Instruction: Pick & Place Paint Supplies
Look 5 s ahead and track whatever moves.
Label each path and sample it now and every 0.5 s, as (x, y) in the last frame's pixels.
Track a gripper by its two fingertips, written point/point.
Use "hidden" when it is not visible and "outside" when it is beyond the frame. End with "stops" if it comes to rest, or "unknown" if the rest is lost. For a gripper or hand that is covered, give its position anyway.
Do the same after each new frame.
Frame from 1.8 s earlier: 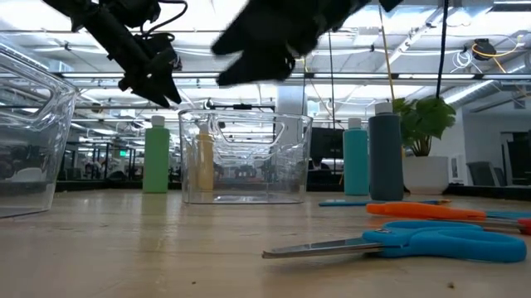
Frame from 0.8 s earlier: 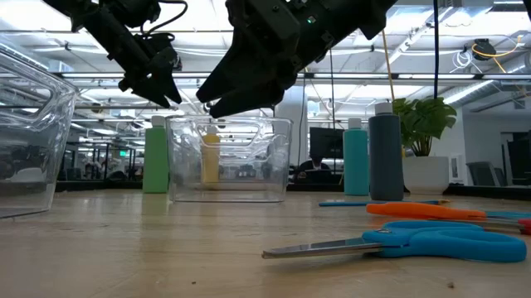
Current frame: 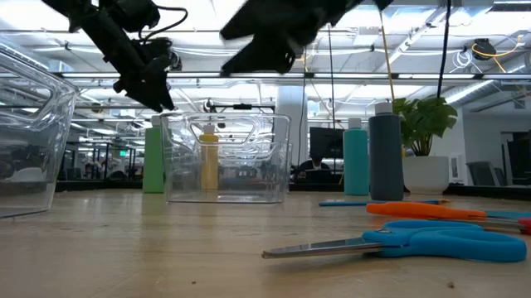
green paint bottle: (156, 156) (156, 156) (157, 156) (158, 156) (158, 156) (156, 156) (162, 108) (170, 47) (177, 9) (182, 5) (190, 30)
robot's left gripper: (164, 110)/(174, 107) (154, 118)/(166, 116) (161, 127)/(169, 126) (162, 125)/(170, 124) (158, 122)/(169, 121) (159, 122)/(165, 122) (158, 86)/(164, 84) (174, 37)/(178, 33) outside outside outside
robot's right gripper: (233, 36)/(234, 66) (269, 8)/(267, 37) (282, 7)/(279, 37) (283, 8)/(279, 38) (284, 9)/(280, 39) (284, 9)/(280, 40) (284, 9)/(280, 40) (301, 4)/(294, 35) (325, 14)/(321, 39) (330, 13)/(325, 40) (330, 13)/(325, 40)

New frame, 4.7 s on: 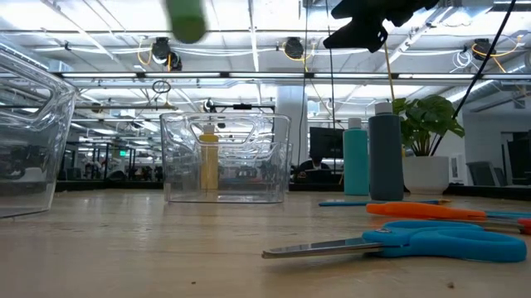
green paint bottle: (183, 4) (194, 47) (205, 90) (205, 117) (202, 138) (200, 152) stops
robot's left gripper: outside (210, 10)/(212, 5) (212, 59)/(215, 57) (202, 94)/(206, 92) (201, 107)/(205, 106) (200, 117)/(204, 116) (200, 119)/(204, 117) (199, 118)/(206, 115) (198, 82)/(205, 78) (188, 67)/(192, 61) (175, 75)/(180, 69)
robot's right gripper: (330, 13)/(325, 40) (329, 15)/(325, 41) (328, 17)/(325, 41) (328, 17)/(325, 41) (328, 17)/(325, 41) (328, 17)/(325, 41) (328, 17)/(325, 41) (328, 17)/(325, 41) (339, 29)/(336, 49) (342, 53)/(353, 56) (346, 89)/(359, 93)

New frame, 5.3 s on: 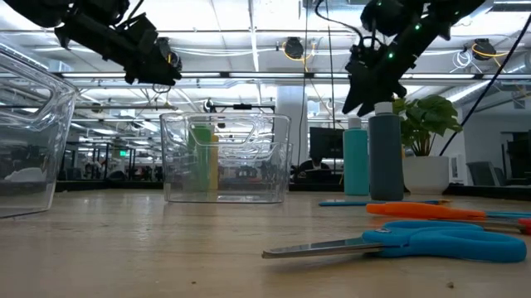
teal paint bottle: (356, 158) (355, 158) (343, 145) (311, 110) (289, 117) (275, 147) (271, 160) stops
robot's right gripper: (346, 106)/(359, 108) (347, 118)/(358, 118) (346, 115)/(352, 115) (318, 63)/(323, 65) (281, 77)/(285, 79) (278, 114)/(282, 115) (275, 126)/(280, 126) (273, 126)/(280, 126) (270, 118)/(281, 118) (301, 80)/(312, 84) (363, 53)/(365, 61)

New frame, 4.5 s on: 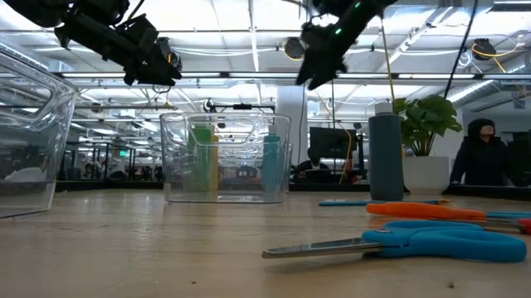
dark gray paint bottle: (386, 153) (386, 153) (386, 153) (386, 153) (384, 153) (382, 153) (355, 109) (327, 70) (285, 81) (273, 121) (271, 157)
robot's right gripper: (301, 80)/(312, 84) (363, 53)/(365, 61) (385, 93)/(385, 96) (381, 101)/(383, 104) (379, 99)/(381, 101) (378, 99)/(379, 101) (369, 88)/(371, 90) (344, 25)/(345, 31) (292, 39)/(294, 43) (273, 96)/(276, 98) (273, 119)/(276, 120)

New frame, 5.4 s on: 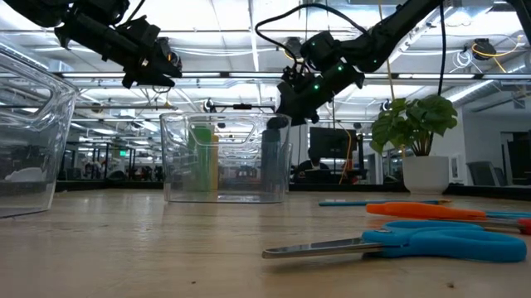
blue paintbrush: (417, 204) (417, 204) (417, 204) (417, 204) (417, 204) (417, 204) (417, 204) (417, 204) (414, 198) (370, 124) (306, 78)
robot's right gripper: (275, 122)/(279, 124) (271, 112)/(278, 115) (294, 54)/(298, 63) outside/(334, 19) (414, 61)/(381, 75) (428, 120)/(397, 123) (421, 189)/(397, 186) (410, 190)/(398, 189) (412, 193)/(410, 193) (361, 96)/(360, 96) (312, 44)/(312, 44)

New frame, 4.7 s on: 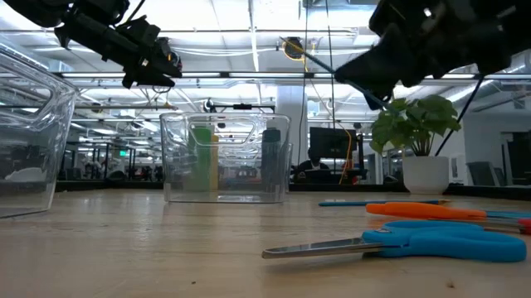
blue paintbrush: (342, 78) (281, 78) (231, 93) (241, 113) (244, 122) (244, 149) (243, 188) (242, 196) stops
robot's right gripper: (335, 66)/(335, 66) (279, 40)/(279, 40) (236, 87)/(236, 87) (246, 107)/(246, 108) (247, 112)/(248, 112) (253, 126)/(254, 127) (247, 121)/(259, 125) (267, 72)/(277, 76) (289, 60)/(297, 63) (346, 78)/(348, 81) (410, 85)/(401, 92)

